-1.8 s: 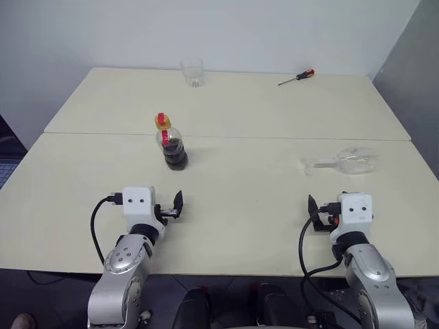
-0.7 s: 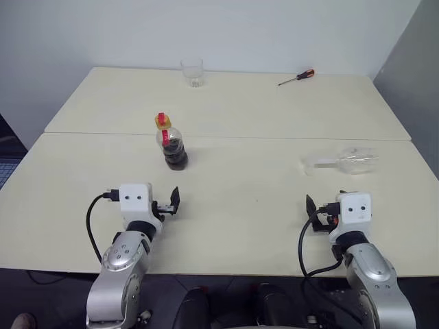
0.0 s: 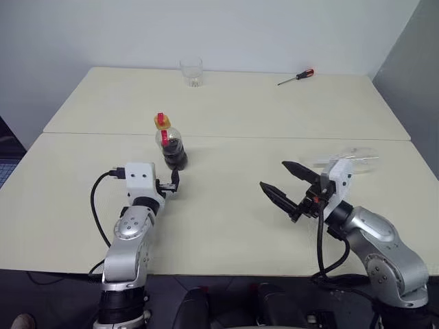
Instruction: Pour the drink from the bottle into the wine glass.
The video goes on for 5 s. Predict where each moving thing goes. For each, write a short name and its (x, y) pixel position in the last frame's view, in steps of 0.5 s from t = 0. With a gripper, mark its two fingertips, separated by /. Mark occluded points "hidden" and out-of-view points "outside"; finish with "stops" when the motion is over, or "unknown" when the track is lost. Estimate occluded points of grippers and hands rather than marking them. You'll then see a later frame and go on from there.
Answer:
plastic bottle of dark drink: (171, 145) (171, 145) (171, 145) (171, 145) (173, 145) (190, 148) (211, 154) (219, 156) (221, 156) (222, 156) (223, 161)
yellow bottle cap: (163, 121) (163, 121) (163, 121) (163, 121) (166, 122) (186, 125) (209, 128) (219, 129) (221, 128) stops
left gripper: (142, 167)/(176, 167) (149, 160)/(183, 161) (155, 145)/(188, 147) (160, 141)/(191, 143) (162, 141)/(186, 142) (182, 145)/(204, 149) (210, 150)/(226, 159) (222, 152)/(236, 164) (225, 151)/(238, 163) (229, 151)/(240, 163) (233, 156)/(242, 169)
right gripper: (259, 182)/(282, 162) (246, 188)/(263, 164) (239, 188)/(256, 162) (239, 188)/(254, 162) (239, 188)/(254, 162) (233, 158)/(252, 136) (211, 136)/(231, 117) (203, 125)/(217, 111) (201, 125)/(213, 113) (199, 130)/(215, 113) (199, 132)/(210, 118)

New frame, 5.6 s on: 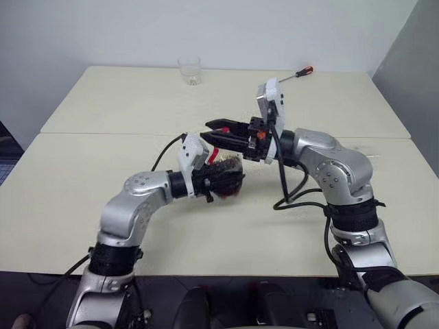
plastic bottle of dark drink: (224, 167) (226, 182) (220, 177) (215, 167) (213, 154) (214, 151) (215, 150) (218, 152) (225, 172) (229, 175) (225, 169)
yellow bottle cap: (222, 135) (223, 149) (216, 145) (209, 136) (210, 125) (212, 122) (214, 121) (215, 123) (221, 138) (224, 139) (221, 134)
left gripper: (237, 162)/(246, 175) (242, 178)/(248, 193) (234, 172)/(242, 185) (226, 161)/(236, 173) (217, 147)/(230, 158) (216, 144)/(230, 155) (217, 143)/(232, 154) (222, 145)/(236, 157) (239, 168)/(247, 182) (245, 172)/(252, 186) (237, 165)/(246, 178)
right gripper: (200, 134)/(205, 124) (204, 157)/(205, 138) (207, 146)/(213, 124) (203, 138)/(216, 112) (202, 123)/(226, 101) (194, 123)/(218, 103) (196, 117)/(209, 106) (198, 118)/(207, 109) (206, 138)/(208, 125) (212, 153)/(211, 128) (207, 144)/(214, 118)

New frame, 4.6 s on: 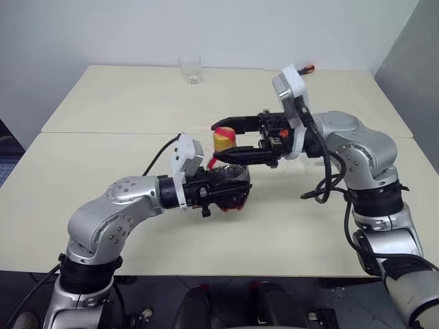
plastic bottle of dark drink: (229, 175) (224, 167) (219, 159) (216, 155) (217, 153) (217, 154) (217, 153) (218, 151) (219, 149) stops
yellow bottle cap: (224, 138) (220, 133) (216, 128) (214, 125) (216, 123) (221, 124) (221, 123) (224, 121) (224, 119) stops
left gripper: (246, 172)/(252, 186) (235, 163)/(245, 175) (224, 154)/(237, 165) (219, 148)/(233, 159) (220, 147)/(235, 158) (218, 151)/(232, 162) (218, 150)/(232, 162) (219, 149)/(233, 160) (220, 147)/(235, 158) stops
right gripper: (213, 156)/(211, 128) (206, 142)/(214, 116) (198, 128)/(217, 104) (193, 122)/(218, 98) (201, 123)/(225, 100) (222, 131)/(244, 108) (219, 137)/(239, 118) (204, 114)/(228, 98) (206, 117)/(230, 101) (210, 116)/(233, 102) (212, 115)/(235, 102)

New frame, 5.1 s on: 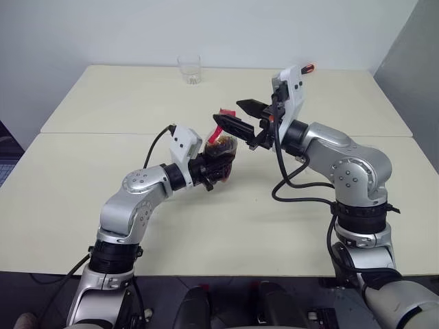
plastic bottle of dark drink: (222, 148) (222, 148) (222, 147) (221, 147) (221, 146) (222, 145) (223, 144) (223, 144) (223, 144) (222, 142) (219, 135)
yellow bottle cap: (227, 118) (227, 117) (227, 117) (226, 117) (227, 116) (228, 114) (228, 113) (228, 112) (227, 112) (222, 109) (218, 100)
left gripper: (222, 145)/(235, 156) (222, 145)/(236, 156) (222, 145)/(236, 156) (222, 145)/(235, 156) (222, 143)/(236, 154) (222, 142)/(236, 153) (222, 141)/(237, 152) (222, 141)/(237, 152) (223, 141)/(237, 152) (222, 138)/(238, 148) (219, 132)/(236, 141)
right gripper: (213, 115)/(236, 102) (213, 113)/(237, 101) (223, 116)/(246, 103) (250, 125)/(271, 114) (225, 114)/(248, 103) (206, 106)/(230, 95) (216, 110)/(239, 99) (233, 117)/(255, 105) (244, 121)/(265, 110) (237, 119)/(258, 108) (226, 123)/(247, 107)

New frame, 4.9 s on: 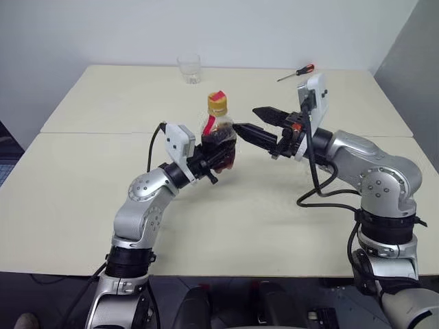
plastic bottle of dark drink: (219, 136) (220, 132) (220, 132) (220, 132) (220, 133) (221, 133) (221, 134) (183, 133) (135, 131) (114, 135) (117, 141)
yellow bottle cap: (217, 101) (219, 97) (219, 97) (219, 97) (206, 108) (189, 122) (172, 137) stops
left gripper: (219, 132)/(236, 141) (219, 129)/(236, 138) (220, 129)/(237, 138) (220, 129)/(237, 138) (220, 129)/(238, 138) (221, 128)/(238, 137) (221, 128)/(238, 137) (178, 129)/(198, 135) (125, 130)/(148, 131) (103, 134)/(127, 134) (109, 139)/(133, 139)
right gripper: (232, 125)/(252, 110) (203, 117)/(228, 98) (202, 98)/(228, 82) (208, 103)/(234, 86) (213, 105)/(238, 88) (217, 106)/(242, 89) (222, 106)/(246, 90) (219, 129)/(242, 109) (215, 154)/(234, 129) (211, 161)/(229, 134) (209, 159)/(229, 133)

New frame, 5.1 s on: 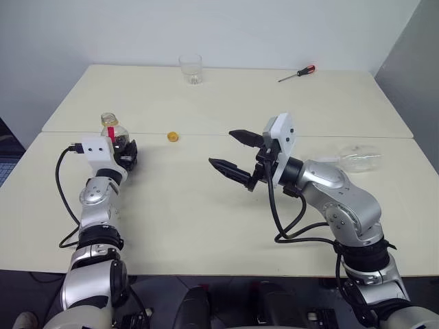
plastic bottle of dark drink: (117, 143) (114, 147) (114, 147) (114, 148) (112, 149) (113, 149) (113, 149) (112, 149) stops
clear wine glass: (342, 161) (342, 161) (342, 161) (342, 161) (342, 161) (342, 161) (342, 160) (341, 154) (324, 147) (288, 134) (251, 121)
left gripper: (110, 140)/(134, 140) (100, 149)/(133, 148) (100, 166)/(135, 165) (136, 176)/(169, 181) (199, 172)/(222, 193) (215, 179)/(232, 204) (216, 174)/(233, 200) (218, 170)/(235, 196) (213, 169)/(232, 194) (200, 174)/(221, 196) (186, 180)/(210, 199)
right gripper: (209, 159)/(228, 132) (210, 159)/(230, 133) (216, 164)/(236, 137) (241, 167)/(260, 146) (282, 161)/(303, 157) (317, 156)/(329, 172) (331, 142)/(338, 164) (331, 139)/(336, 162) (313, 134)/(319, 155) (278, 130)/(285, 142) (243, 126)/(251, 130)

